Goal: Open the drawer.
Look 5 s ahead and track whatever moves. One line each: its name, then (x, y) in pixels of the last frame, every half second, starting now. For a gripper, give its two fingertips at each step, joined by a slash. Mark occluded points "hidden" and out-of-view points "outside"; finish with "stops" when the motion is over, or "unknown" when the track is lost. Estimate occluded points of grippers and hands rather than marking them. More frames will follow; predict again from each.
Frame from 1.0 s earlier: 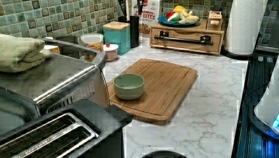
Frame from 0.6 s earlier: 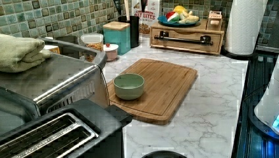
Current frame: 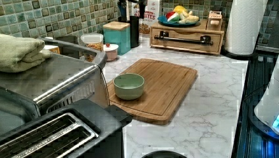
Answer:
wooden drawer with black handle: (187, 37) (187, 37) (187, 37) (187, 37) (187, 37) (187, 37) (187, 37) (186, 37) (186, 38) (183, 43) (180, 47)
black robot gripper: (142, 19)/(124, 17) (149, 34)/(159, 28) (159, 37)/(167, 29) (169, 39)/(175, 30) (176, 43)/(180, 31) (176, 47)/(180, 35) (176, 51)/(180, 38) (176, 55)/(180, 41) (171, 57)/(177, 43) (166, 66)/(173, 50) (164, 72)/(171, 55)

